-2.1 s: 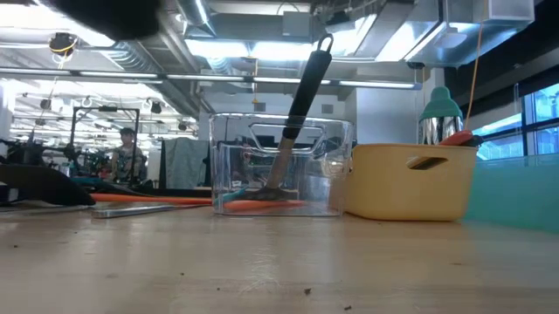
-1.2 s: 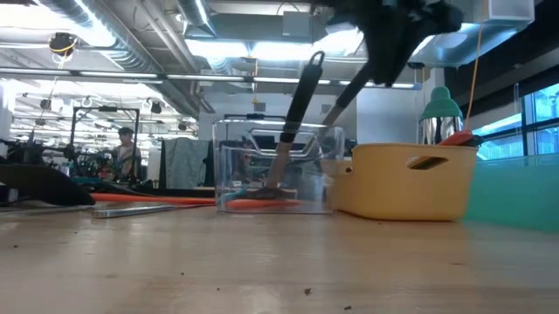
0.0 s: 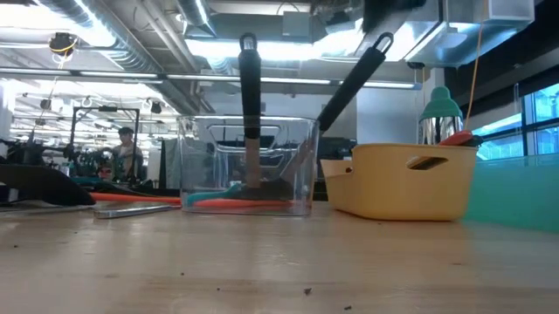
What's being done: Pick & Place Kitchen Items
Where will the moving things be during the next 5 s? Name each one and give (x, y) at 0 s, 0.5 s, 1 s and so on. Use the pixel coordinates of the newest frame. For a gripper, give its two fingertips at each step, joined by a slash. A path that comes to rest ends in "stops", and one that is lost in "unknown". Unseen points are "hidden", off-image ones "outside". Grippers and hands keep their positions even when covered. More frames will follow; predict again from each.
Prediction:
black slotted spatula: (122, 191) (122, 191) (122, 191) (122, 191) (122, 191) (122, 191) (122, 191) (133, 155) (147, 110) (156, 75) (162, 51)
left gripper: outside outside (115, 114)/(108, 112) (128, 135)/(122, 133) (131, 173)/(126, 171) (125, 194)/(121, 191) (127, 197)/(123, 194) (147, 160)/(142, 157) (170, 113)/(165, 110) (186, 66)/(180, 61) (196, 24)/(190, 18)

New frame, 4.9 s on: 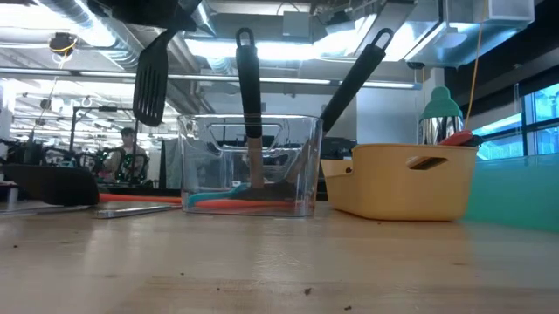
steel utensil with black looped handle: (252, 120) (252, 120) (252, 120) (252, 120) (252, 120) (252, 120) (252, 120) (252, 120) (246, 122) (241, 122) (239, 122)
black slotted spatula: (162, 52) (162, 44) (159, 24) (174, 25) (190, 26) (218, 26) (236, 83) (231, 92) (225, 99) (221, 102) (219, 104)
left gripper: (194, 28)/(188, 21) (204, 10)/(197, 4) outside outside outside outside outside outside outside outside outside
right gripper: outside outside outside outside outside outside (211, 10)/(218, 7) (215, 49)/(223, 44) (208, 70)/(218, 65) (212, 90)/(220, 83) (215, 102)/(222, 90)

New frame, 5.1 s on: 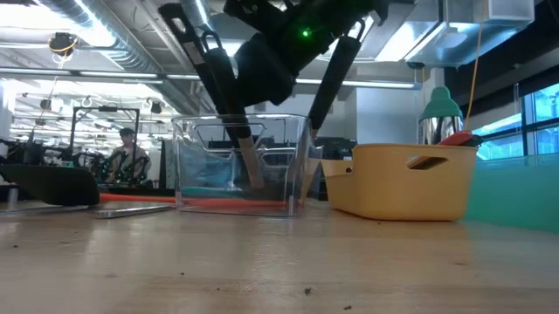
black slotted spatula: (218, 105) (191, 119) (184, 121) stops
left gripper: outside outside outside outside outside outside outside (56, 29)/(50, 27) (77, 57)/(70, 56) (112, 106)/(106, 104) (139, 147)/(133, 145)
right gripper: (215, 104)/(222, 91) (210, 68)/(224, 54) outside outside outside outside outside outside outside outside outside

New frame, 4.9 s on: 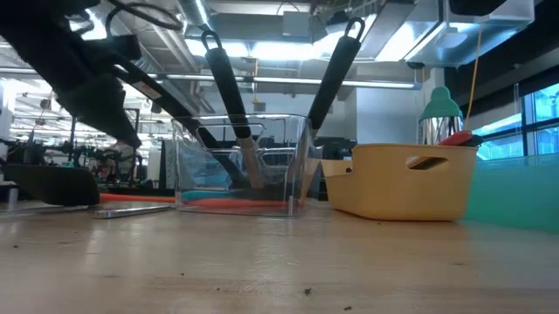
red silicone utensil: (151, 200) (151, 200) (151, 200) (151, 200) (151, 200) (151, 200) (151, 200) (151, 199) (153, 166) (154, 125) (195, 99)
left gripper: (140, 146)/(134, 143) (141, 154)/(135, 153) (147, 165)/(140, 165) (147, 180)/(140, 179) (149, 193)/(142, 191) (155, 199)/(148, 196) (164, 203)/(158, 200) (166, 203)/(161, 200) (174, 173)/(169, 170) (183, 136)/(178, 132) (217, 111)/(212, 107)

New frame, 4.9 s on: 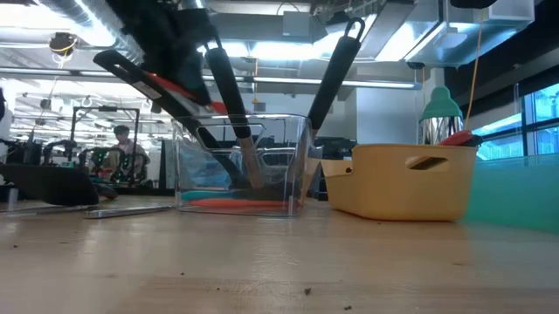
black slotted spatula: (184, 121) (184, 121) (191, 119) (214, 110) (201, 118) stops
red silicone utensil: (187, 93) (225, 120) (239, 143) (238, 151) (231, 163) (230, 166) (230, 168) (230, 170) (230, 172) stops
wide black turner: (45, 184) (45, 184) (45, 184) (45, 184) (45, 184) (45, 184) (45, 184) (45, 184) (45, 184) (45, 195) (47, 185)
left gripper: (209, 105)/(204, 101) (242, 135)/(237, 131) (248, 153)/(244, 148) (251, 150)/(245, 145) (264, 117)/(256, 111) (190, 75)/(181, 70) (94, 31)/(85, 28) (46, 61)/(47, 48) (30, 139)/(46, 110) (31, 183)/(49, 146) (28, 176)/(43, 133)

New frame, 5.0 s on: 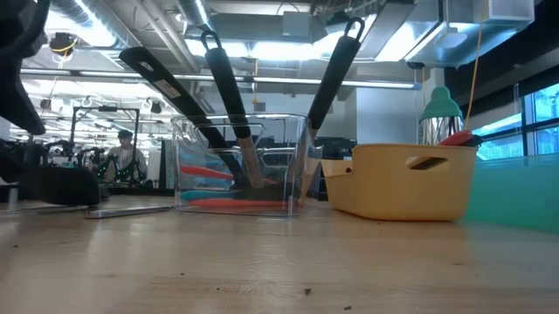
wide black turner: (47, 185) (47, 185) (51, 175) (54, 166) (115, 92) (170, 54) (240, 24) hidden hidden hidden hidden
left gripper: (28, 176)/(43, 133) (45, 182)/(70, 150) (58, 180)/(73, 160) (70, 177)/(75, 169) (129, 109)/(133, 102) (185, 61)/(189, 54) (243, 26)/(248, 23) outside outside outside outside

